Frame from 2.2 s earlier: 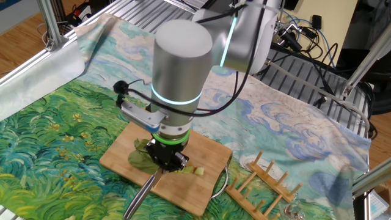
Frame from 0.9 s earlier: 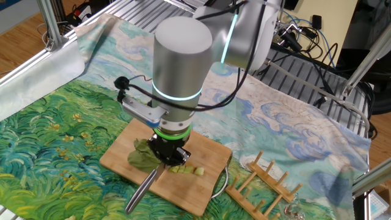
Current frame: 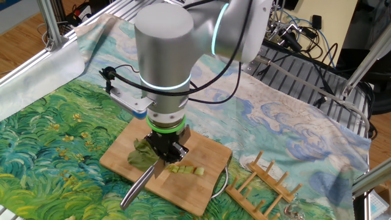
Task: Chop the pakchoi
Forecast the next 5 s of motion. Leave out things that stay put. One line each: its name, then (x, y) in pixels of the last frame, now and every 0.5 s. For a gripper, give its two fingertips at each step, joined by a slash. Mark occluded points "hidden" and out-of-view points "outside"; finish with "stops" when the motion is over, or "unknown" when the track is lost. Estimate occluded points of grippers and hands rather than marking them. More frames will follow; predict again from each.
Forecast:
steel kitchen knife: (158, 164) (153, 166) (151, 167) (151, 169) (150, 170) (151, 170) (152, 169) (154, 169) stops
gripper: (167, 163)/(167, 163) (161, 164)/(161, 164) (159, 164)/(159, 164) (158, 165)/(157, 165) (158, 168)/(157, 168) (159, 167)/(159, 167) (160, 167)/(160, 167) (161, 168)/(160, 168) (162, 167)/(162, 167) stops

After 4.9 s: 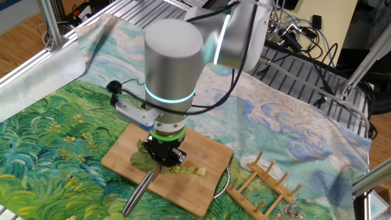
steel kitchen knife: (156, 169) (155, 169) (156, 168) (157, 167) (156, 167) (155, 167) (154, 169) (151, 165) (148, 161) (149, 161) (151, 166)
gripper: (164, 166)/(164, 166) (165, 167)/(164, 167) (166, 168)/(165, 168) (166, 167)/(165, 166) (165, 163)/(164, 163) (163, 163)/(163, 163) (163, 164)/(162, 164) (161, 164)/(161, 163) (158, 157)/(157, 157) (158, 157)/(158, 157) (159, 164)/(158, 164)

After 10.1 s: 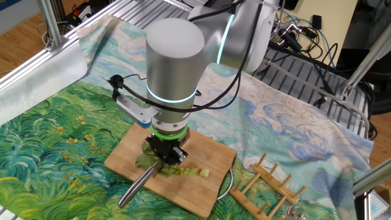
steel kitchen knife: (156, 167) (159, 163) (160, 164) (159, 166) (158, 169) (160, 168) (163, 165) (164, 163) (162, 160) (157, 160) (152, 159)
gripper: (166, 163)/(166, 163) (169, 160)/(169, 160) (171, 161)/(171, 161) (172, 163)/(172, 163) (169, 166)/(168, 165) (169, 165)/(169, 164) (173, 162)/(172, 162) (173, 162)/(173, 161) (172, 157)/(172, 157) (162, 154)/(162, 154) (158, 154)/(157, 154)

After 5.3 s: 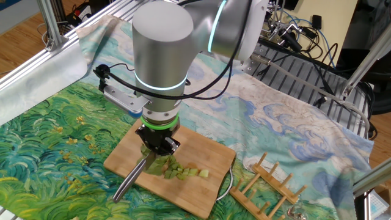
steel kitchen knife: (148, 159) (148, 161) (147, 165) (148, 166) (149, 167) (149, 169) (152, 167) (153, 163) (150, 167) (148, 175) (153, 172)
gripper: (157, 155)/(157, 155) (157, 161)/(157, 161) (157, 163)/(157, 162) (159, 163)/(159, 163) (160, 163)/(160, 163) (160, 165)/(159, 165) (162, 163)/(162, 163) (162, 162)/(162, 162) (159, 167)/(159, 167) (159, 172)/(158, 171) (164, 166)/(164, 166)

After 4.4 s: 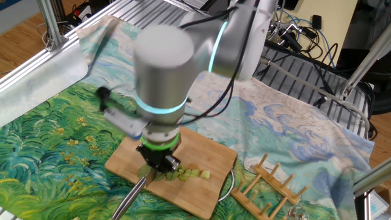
steel kitchen knife: (147, 175) (152, 172) (154, 172) (155, 171) (157, 169) (152, 166) (145, 166) (145, 168) (145, 170) (146, 168) (148, 164)
gripper: (158, 172)/(158, 172) (164, 166)/(163, 166) (166, 167)/(165, 167) (169, 166)/(169, 166) (168, 164)/(167, 164) (160, 161)/(159, 161) (154, 161)/(153, 161) (153, 161)/(152, 160) (154, 165)/(153, 165) (154, 167)/(154, 166) (156, 163)/(156, 163)

